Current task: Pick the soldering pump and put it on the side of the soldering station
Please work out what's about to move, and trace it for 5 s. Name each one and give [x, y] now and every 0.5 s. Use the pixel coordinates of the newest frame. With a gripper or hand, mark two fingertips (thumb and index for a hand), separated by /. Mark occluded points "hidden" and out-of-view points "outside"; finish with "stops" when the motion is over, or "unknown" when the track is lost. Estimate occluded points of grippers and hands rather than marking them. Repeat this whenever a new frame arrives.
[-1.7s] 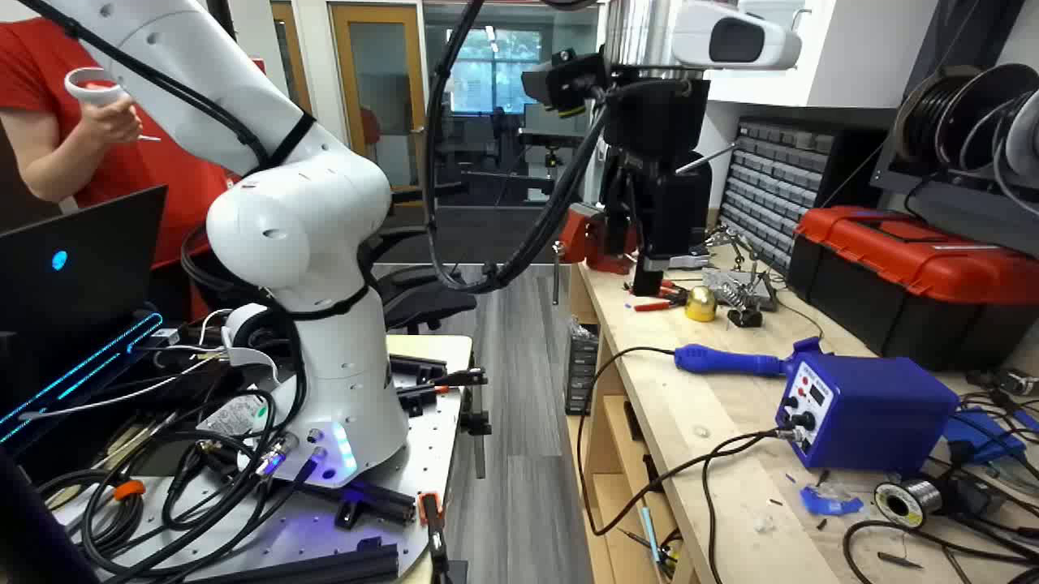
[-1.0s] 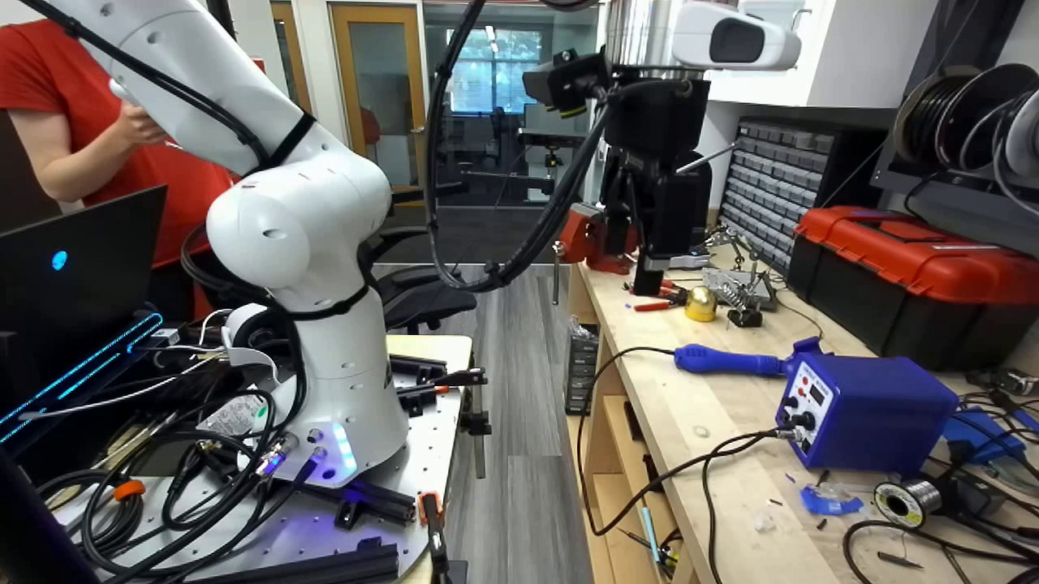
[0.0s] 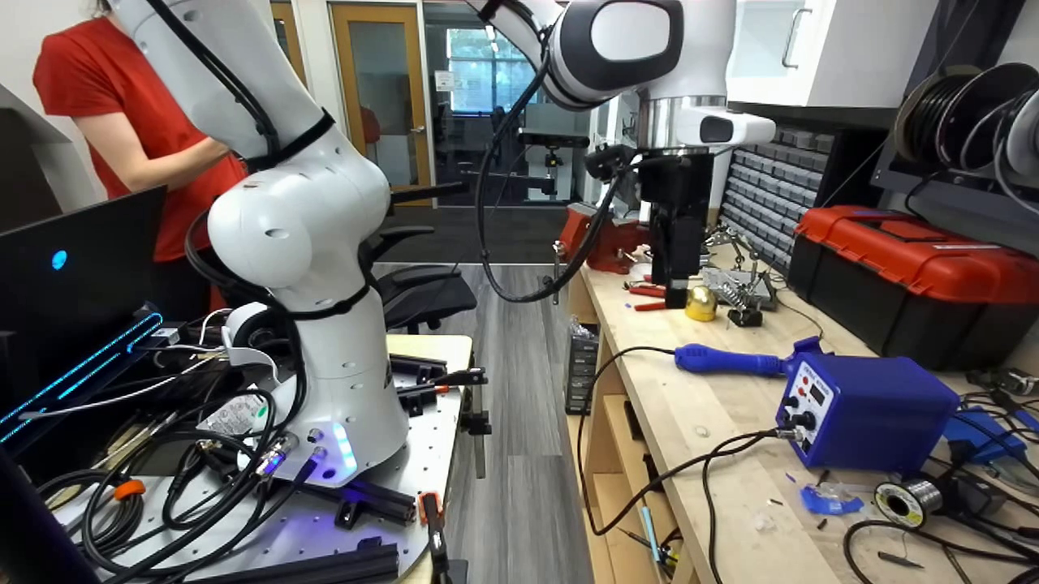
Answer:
hand on the left: [235, 125]/[250, 136] [232, 105]/[247, 115] [207, 99]/[218, 109] [204, 98]/[213, 109] [226, 107]/[237, 115] [247, 114]/[259, 120] [239, 104]/[248, 110] [204, 90]/[211, 100] [208, 99]/[215, 109] [215, 112]/[223, 121] [220, 124]/[231, 131]
gripper: [676, 307]/[661, 285] [683, 314]/[672, 292] [685, 315]/[674, 292] [681, 323]/[670, 300] [692, 326]/[678, 303] [704, 328]/[694, 304] [711, 337]/[701, 313] [712, 338]/[702, 314] [708, 344]/[695, 321] [720, 352]/[701, 328] [738, 363]/[717, 339]

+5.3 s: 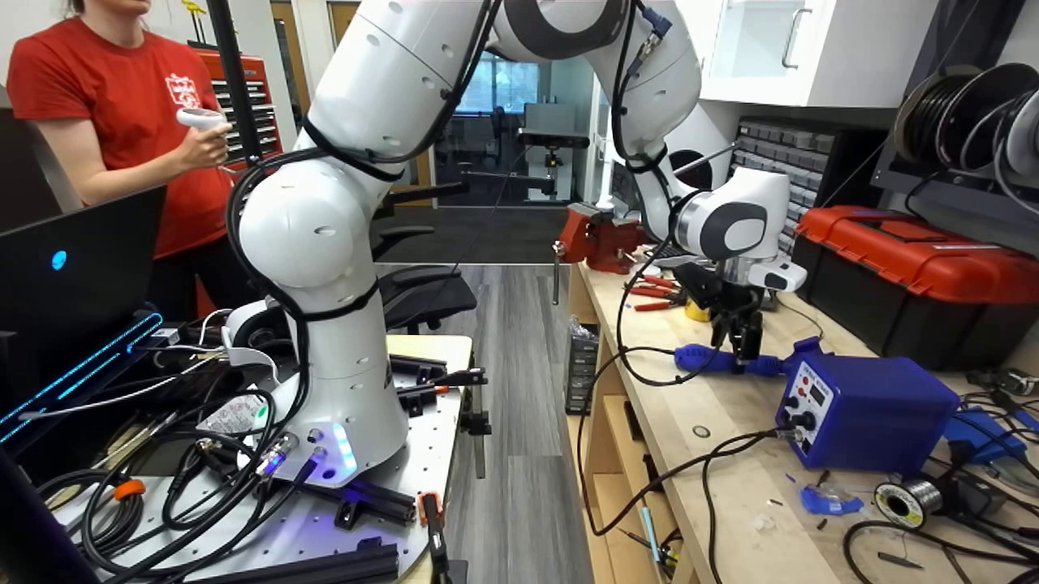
blue soldering pump: [732, 362] [732, 362] [733, 353] [735, 339] [750, 317] [772, 292] [797, 290] [817, 302] [818, 322] [798, 336] [787, 337]
hand on the left: [219, 125]/[231, 131] [213, 127]/[224, 134] [197, 110]/[210, 117] [176, 84]/[191, 91] [158, 66]/[173, 74] [141, 53]/[156, 61] [127, 57]/[142, 70] [114, 70]/[129, 83] [121, 91]/[134, 103] [138, 101]/[151, 112] [154, 99]/[167, 110]
gripper: [737, 372]/[717, 347] [732, 375]/[716, 354] [725, 370]/[716, 358] [727, 355]/[717, 344] [740, 326]/[729, 316] [765, 300]/[753, 290] [793, 300]/[781, 291] [809, 315]/[797, 305] [811, 333]/[799, 322] [787, 352]/[777, 340] [775, 350]/[767, 337]

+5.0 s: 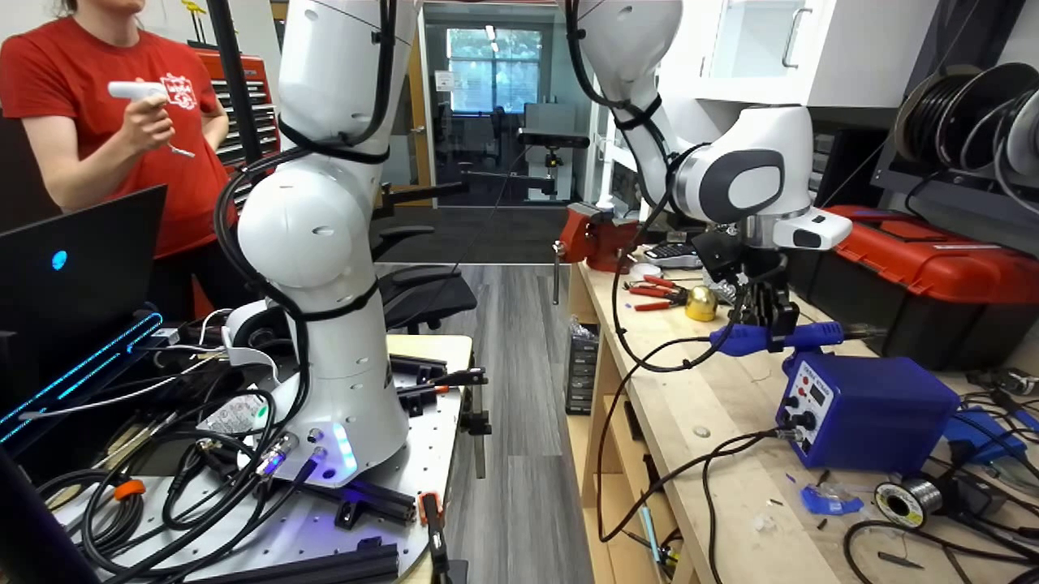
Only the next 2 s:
blue soldering pump: [787, 337] [803, 329] [810, 344] [805, 350] [799, 359]
hand on the left: [154, 99]/[167, 110] [167, 108]/[178, 118] [159, 118]/[170, 130] stops
gripper: [775, 350]/[767, 337] [794, 341]/[784, 329] [803, 355]/[792, 342] [802, 355]/[791, 343] [794, 362]/[774, 337]

